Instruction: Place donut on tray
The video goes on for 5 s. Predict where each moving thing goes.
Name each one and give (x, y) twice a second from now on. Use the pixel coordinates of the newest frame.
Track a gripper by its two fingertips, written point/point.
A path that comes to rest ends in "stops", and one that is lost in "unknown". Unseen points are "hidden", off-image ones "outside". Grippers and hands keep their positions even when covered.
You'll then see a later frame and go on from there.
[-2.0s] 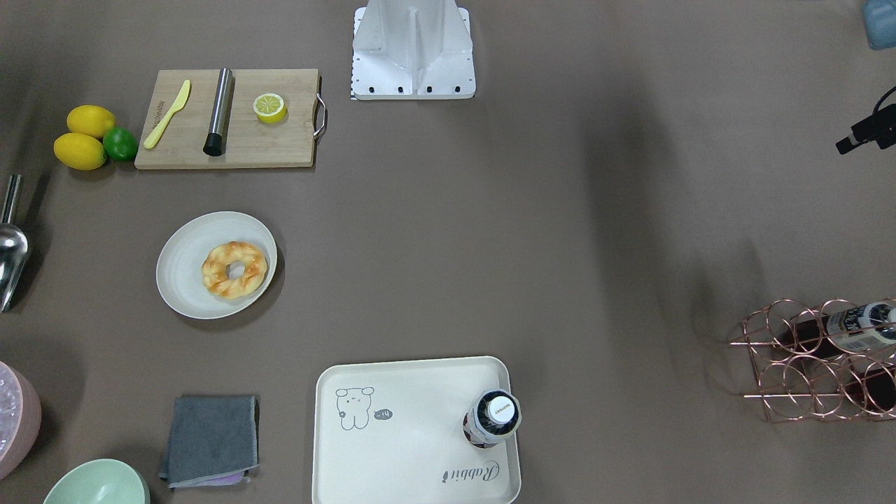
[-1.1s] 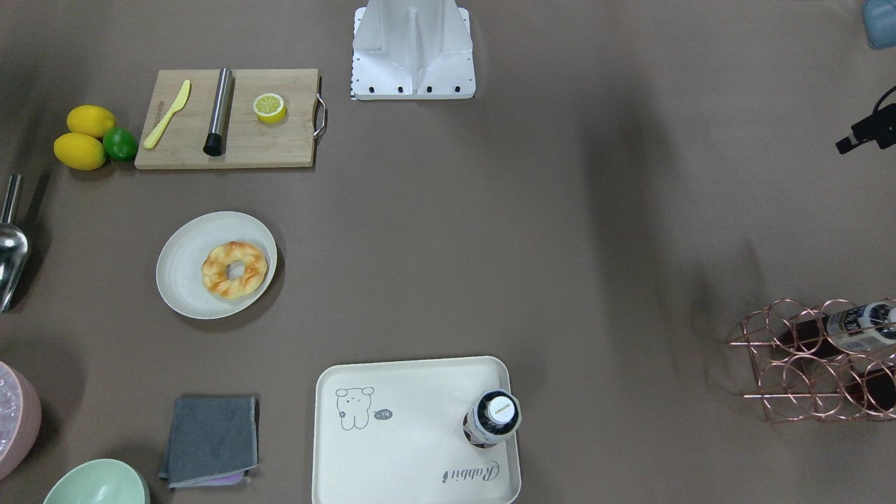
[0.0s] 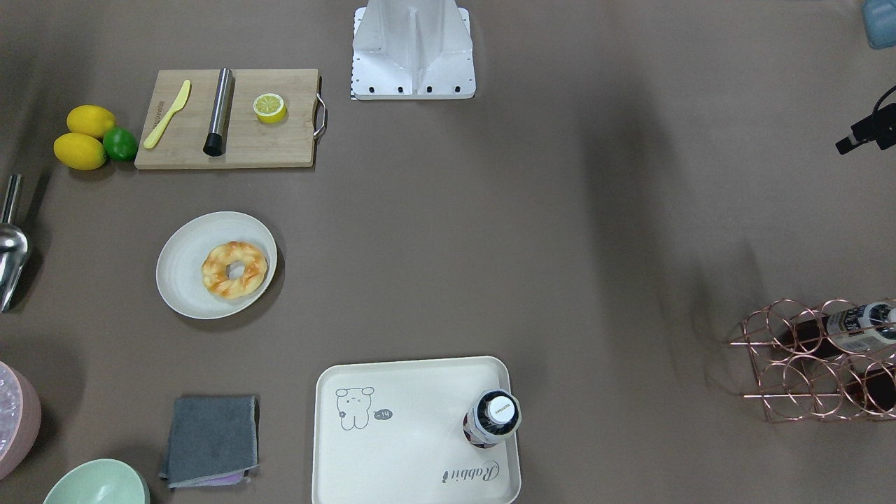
white round plate: (216, 265) (216, 265) (216, 265) (216, 265) (216, 265) (216, 265) (218, 265) (225, 267) (232, 271) (241, 281) (279, 321)
golden donut: (234, 270) (234, 270) (234, 270) (234, 270) (234, 270) (234, 270) (237, 271) (243, 272) (251, 276) (260, 287) (298, 328)
robot's right gripper: outside outside (39, 228)/outside (133, 257)/(89, 248) (188, 265)/(148, 256) (193, 261)/(159, 252) (189, 257)/(163, 249) (182, 252)/(181, 251) (187, 252)/(186, 252) (206, 274)/(205, 274) (246, 318)/(244, 317)

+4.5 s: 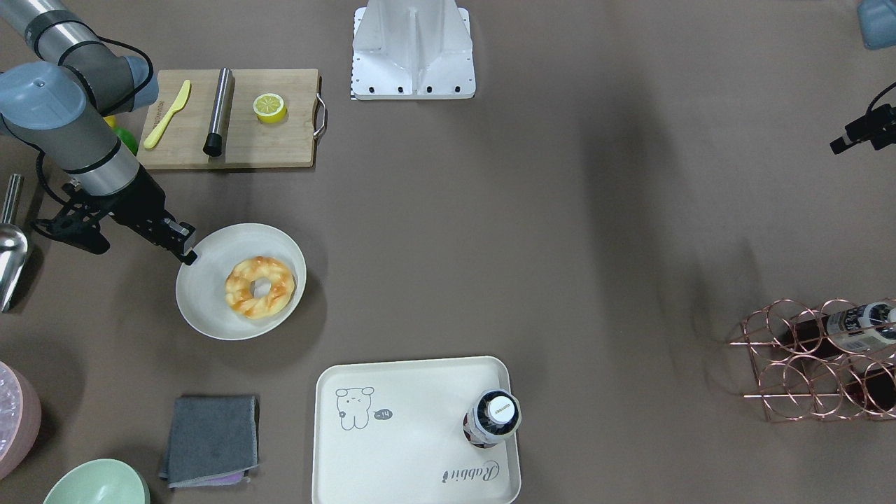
white round plate: (241, 281) (280, 322) (320, 363) (350, 395) (379, 426) (388, 436) stops
golden donut: (260, 287) (299, 329) (338, 370) (367, 404) (395, 436) (403, 448) (405, 453) stops
robot's right gripper: (207, 275)/(206, 274) (247, 318)/(245, 318) (294, 342)/(293, 342) (323, 368)/(322, 368) (341, 397)/(340, 396) (352, 408)/(338, 396) (330, 387)/(288, 357) (253, 326)/(207, 300) (104, 272)/(49, 258) outside outside

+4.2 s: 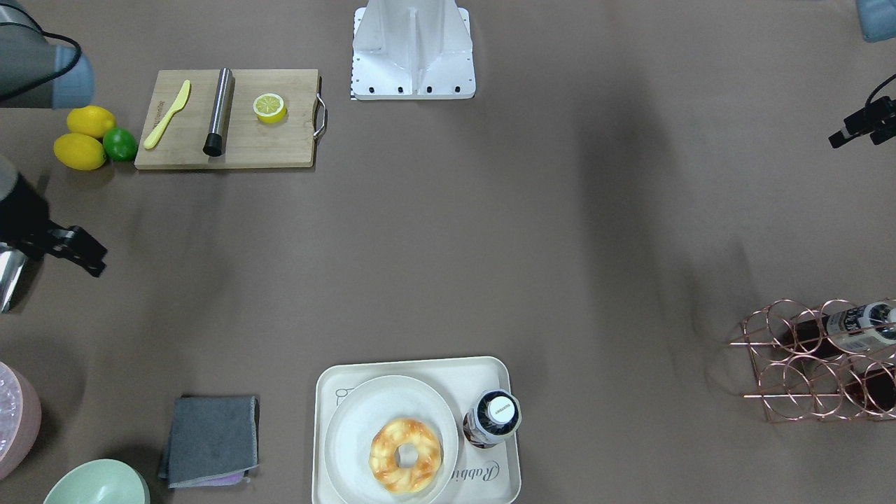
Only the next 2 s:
robot's right gripper: (31, 251)/outside outside outside outside outside

